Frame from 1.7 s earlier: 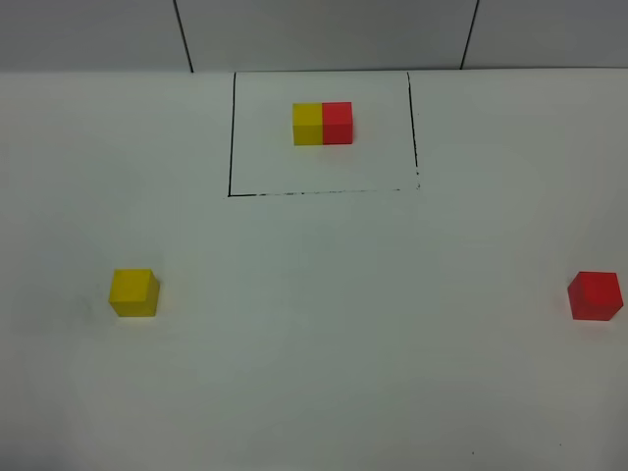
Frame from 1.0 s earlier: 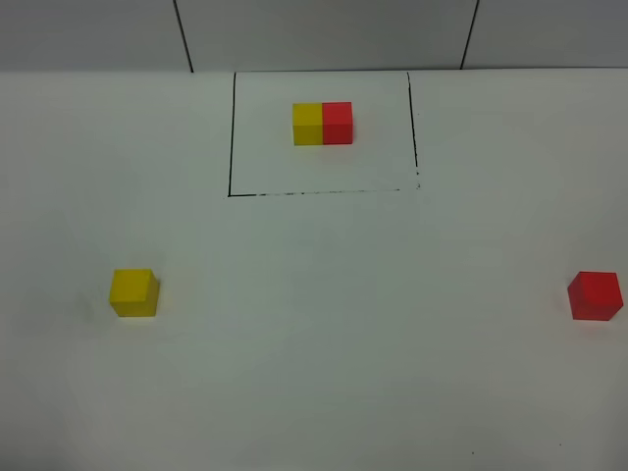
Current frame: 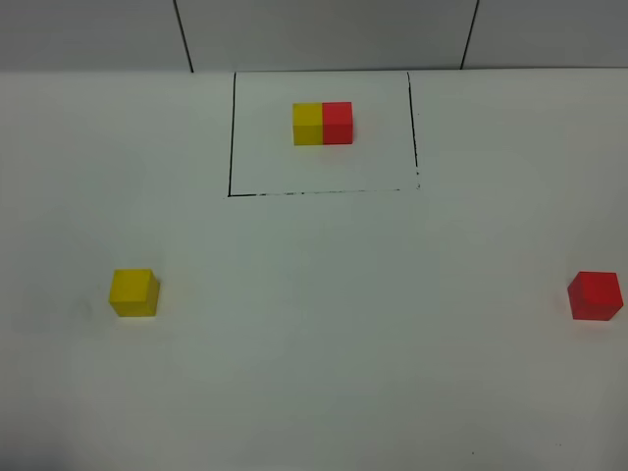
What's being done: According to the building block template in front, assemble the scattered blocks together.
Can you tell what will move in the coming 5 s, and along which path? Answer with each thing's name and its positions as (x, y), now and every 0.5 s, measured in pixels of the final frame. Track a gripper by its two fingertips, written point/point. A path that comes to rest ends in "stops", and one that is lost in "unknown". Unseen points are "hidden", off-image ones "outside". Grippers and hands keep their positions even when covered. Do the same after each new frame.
yellow cube: (134, 292) (134, 292) (134, 292) (134, 292) (134, 292) (134, 292) (137, 286) (181, 245) (275, 199) (311, 210) (313, 222)
left gripper: outside outside (11, 299)/(98, 295) (54, 297)/(140, 291) (80, 291)/(162, 286) (94, 302)/(171, 298) (108, 298)/(169, 298) (158, 252)/(201, 260) (261, 200)/(286, 219) (307, 203)/(312, 234) (311, 215)/(308, 248)

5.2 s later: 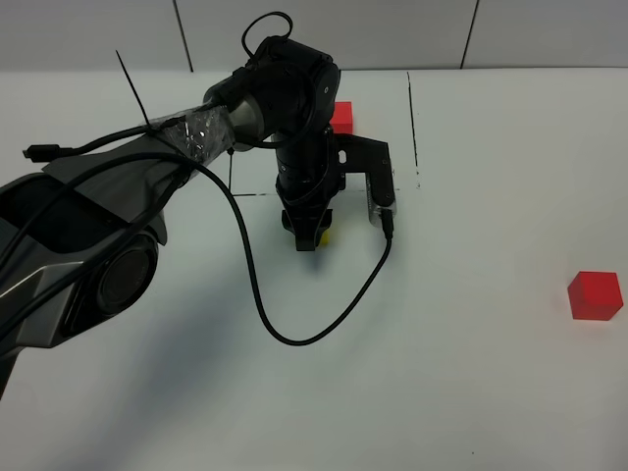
left gripper: (312, 216)/(306, 249) (313, 217)/(306, 251) (314, 210)/(312, 261) (307, 180)/(319, 220) (205, 128)/(237, 152) (115, 102)/(167, 116) (25, 49)/(96, 61) (2, 112)/(27, 120) outside outside outside

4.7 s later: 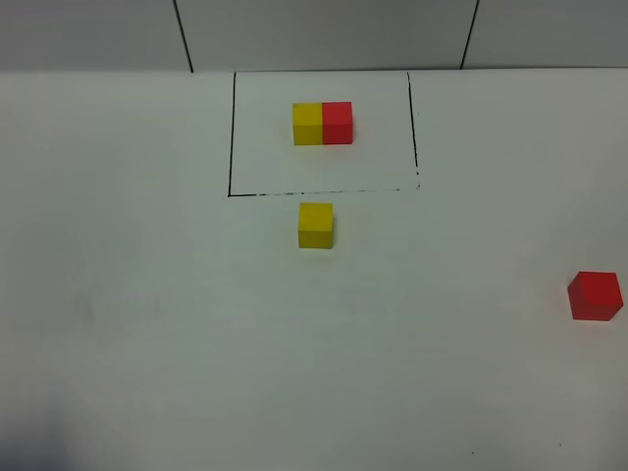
right gripper: outside outside outside outside outside outside outside (574, 314)/(626, 328) (547, 297)/(626, 298) (546, 304)/(626, 306) (561, 310)/(624, 310)

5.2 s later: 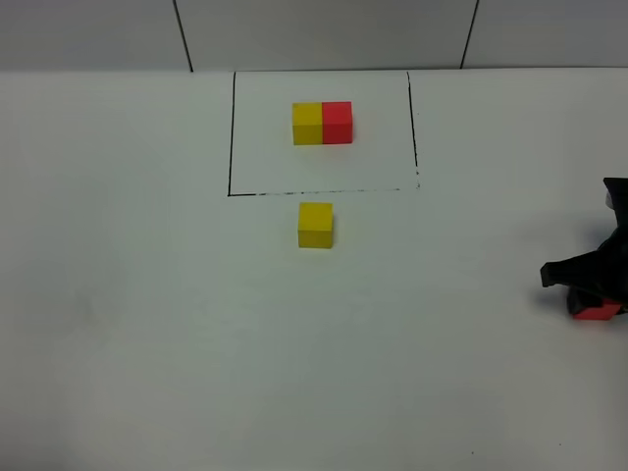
red cube: (596, 296) (544, 250) (410, 204) (382, 214) (365, 221) (354, 224) (348, 225) stops
right gripper: (572, 312)/(620, 313) (519, 267)/(560, 261) (421, 246)/(416, 203) (395, 248)/(389, 208) (378, 251)/(373, 213) (367, 255)/(363, 216) (363, 256)/(357, 217) (365, 256)/(357, 217) (357, 259)/(357, 213) (366, 222)/(382, 187) (434, 150)/(459, 141)

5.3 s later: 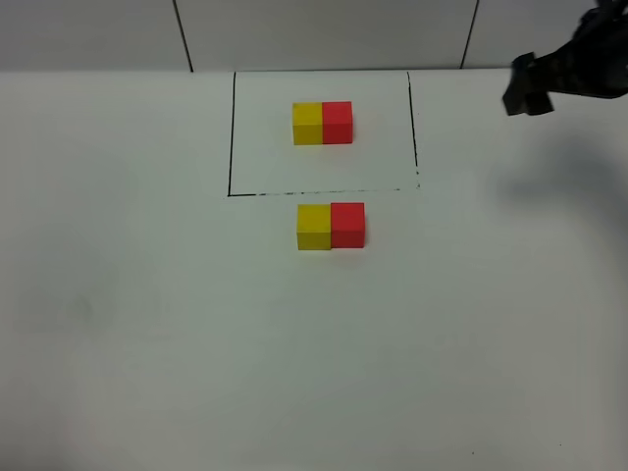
right gripper: (511, 114)/(538, 113) (621, 143)/(626, 147) outside outside outside outside outside outside outside outside outside

